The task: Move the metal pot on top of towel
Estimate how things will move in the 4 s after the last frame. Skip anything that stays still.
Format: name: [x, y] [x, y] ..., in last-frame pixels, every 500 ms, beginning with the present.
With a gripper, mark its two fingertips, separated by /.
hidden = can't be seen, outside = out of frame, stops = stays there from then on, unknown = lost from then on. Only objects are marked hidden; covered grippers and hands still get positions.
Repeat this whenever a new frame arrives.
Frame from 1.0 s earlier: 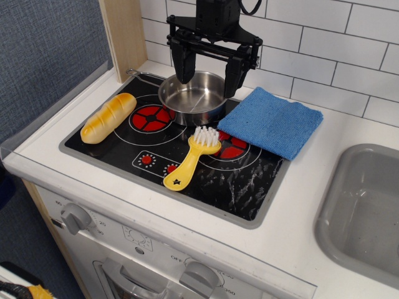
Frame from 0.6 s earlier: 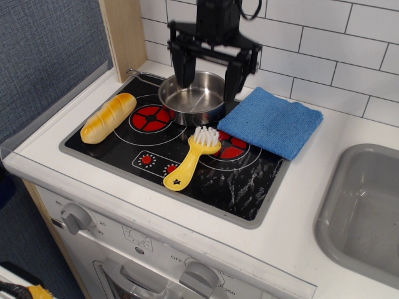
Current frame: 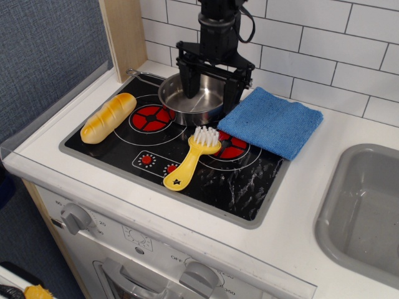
small metal pot: [191, 98] [189, 97] [180, 93] [205, 84] [254, 72] [256, 110] [262, 116] [266, 117] [269, 118]
black robot gripper: [191, 98]/[229, 113] [192, 107]/[223, 120] [201, 107]/[213, 114] [230, 98]/[240, 104] [282, 88]/[291, 96] [282, 130]/[290, 137] [286, 140]/[293, 147] [256, 118]/[281, 130] [226, 97]/[269, 114]

